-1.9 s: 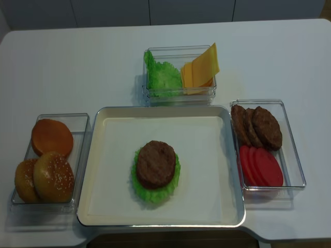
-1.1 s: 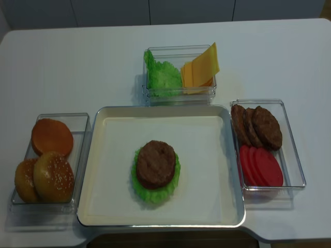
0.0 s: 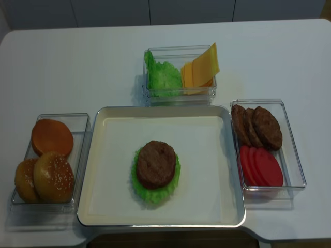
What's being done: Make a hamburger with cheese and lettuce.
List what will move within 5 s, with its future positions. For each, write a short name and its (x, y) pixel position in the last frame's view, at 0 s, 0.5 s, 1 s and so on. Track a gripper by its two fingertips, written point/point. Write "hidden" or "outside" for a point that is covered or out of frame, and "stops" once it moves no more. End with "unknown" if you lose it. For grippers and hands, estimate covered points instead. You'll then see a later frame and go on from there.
black robot gripper: outside outside outside outside (305, 79)/(330, 84) (280, 65)/(305, 71) (246, 49)/(268, 55) (222, 42)/(240, 47) (213, 42)/(228, 48) (210, 43)/(225, 50) (209, 52)/(223, 58)

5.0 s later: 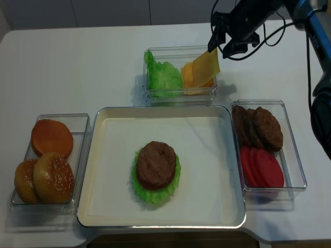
black robot gripper: (209, 52)/(223, 58) (209, 52)/(223, 58) (210, 52)/(222, 57) (210, 53)/(220, 57) (210, 54)/(220, 58) (210, 55)/(219, 58) (211, 56)/(218, 58) (211, 56)/(218, 57) stops

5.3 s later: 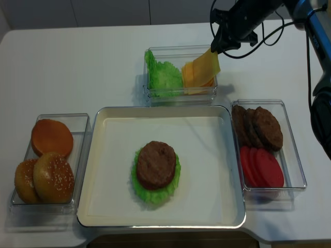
yellow cheese slice: (206, 66) (206, 66) (207, 66) (207, 66) (208, 63) (211, 49) (202, 36) (194, 28) (185, 41) (170, 72) (155, 103)
black robot gripper: (212, 52)/(217, 53) (212, 52)/(217, 54) (213, 52)/(217, 54) (214, 52)/(217, 54) (213, 47)/(215, 48) (211, 31)/(214, 32) (201, 17)/(204, 18) (192, 7)/(195, 8) (181, 19)/(184, 20) (165, 50)/(169, 51) (149, 81)/(153, 82)

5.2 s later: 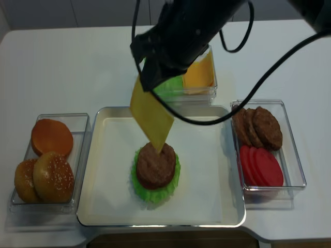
yellow cheese slice: (151, 113) (151, 139) (151, 165) (151, 173) (150, 173) (153, 165) (155, 163) (155, 162) (157, 162) stops
black robot gripper: (144, 90)/(148, 91) (142, 119)/(146, 120) (141, 148)/(144, 148) (141, 155)/(144, 155) (140, 154)/(143, 154) (146, 144)/(149, 144) (151, 141)/(154, 141) (153, 140)/(156, 140) (154, 137)/(158, 136) (161, 134)/(169, 130) (192, 135)/(212, 123)

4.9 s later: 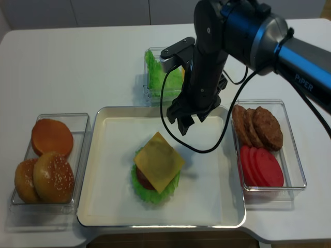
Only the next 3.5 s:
black robot gripper: (183, 135)/(202, 121) (221, 134)/(242, 129) (259, 132)/(281, 137) (297, 131)/(320, 144) outside outside outside outside

